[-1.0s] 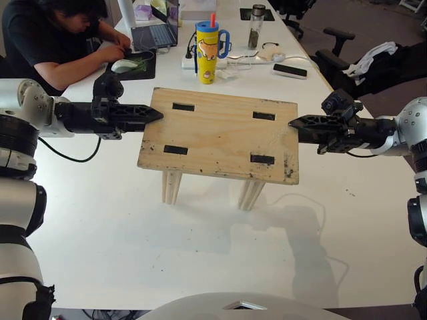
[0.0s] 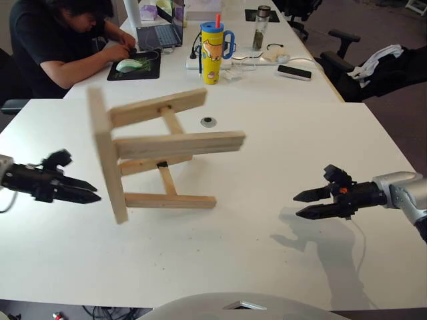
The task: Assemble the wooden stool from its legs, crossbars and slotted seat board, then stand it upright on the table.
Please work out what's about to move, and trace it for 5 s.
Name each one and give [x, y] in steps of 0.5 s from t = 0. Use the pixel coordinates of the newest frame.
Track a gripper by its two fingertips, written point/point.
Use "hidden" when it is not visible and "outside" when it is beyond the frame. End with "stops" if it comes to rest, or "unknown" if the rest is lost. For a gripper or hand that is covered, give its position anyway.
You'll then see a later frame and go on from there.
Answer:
wooden stool: [153, 152] [167, 141] [180, 129] [185, 125] [184, 125] [194, 103] [266, 89] [262, 91] [241, 98] [237, 99] [237, 99]
left gripper: [101, 199]/[97, 190] [128, 195]/[124, 184] [155, 191]/[150, 178] [169, 192]/[163, 178] [174, 195]/[168, 183] [181, 204]/[175, 192] [182, 208]/[176, 197] [181, 208]/[175, 198] [182, 206]/[176, 196] [190, 199]/[182, 188] [200, 186]/[192, 177]
right gripper: [296, 213]/[293, 199] [258, 190]/[261, 173] [221, 167]/[230, 148] [200, 156]/[210, 139] [189, 151]/[199, 140] [194, 104]/[203, 107] [287, 71]/[288, 83] [282, 71]/[282, 85] [228, 92]/[228, 111] [238, 140]/[239, 153] [265, 144]/[265, 153]

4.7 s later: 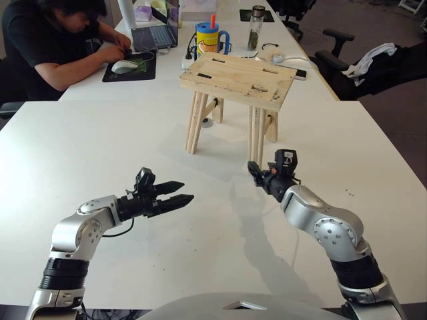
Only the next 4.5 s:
wooden stool: [237, 99] [237, 99] [233, 98] [204, 96] [173, 93] [161, 91] [150, 88] stops
left gripper: [194, 196]/[185, 184] [204, 179]/[197, 172] [214, 166]/[209, 163] [222, 160]/[217, 160] [216, 151]/[212, 150] [169, 140]/[165, 142] [122, 129]/[119, 134] [131, 120]/[129, 126] [155, 112]/[153, 118] [179, 103]/[176, 110]
right gripper: [250, 161]/[251, 171] [275, 132]/[275, 141] [289, 104]/[287, 112] [275, 114]/[274, 121] [275, 139]/[274, 146] [269, 140]/[269, 146] [263, 141]/[263, 147] [258, 136]/[258, 143] [253, 131]/[253, 138] [248, 125]/[248, 133]

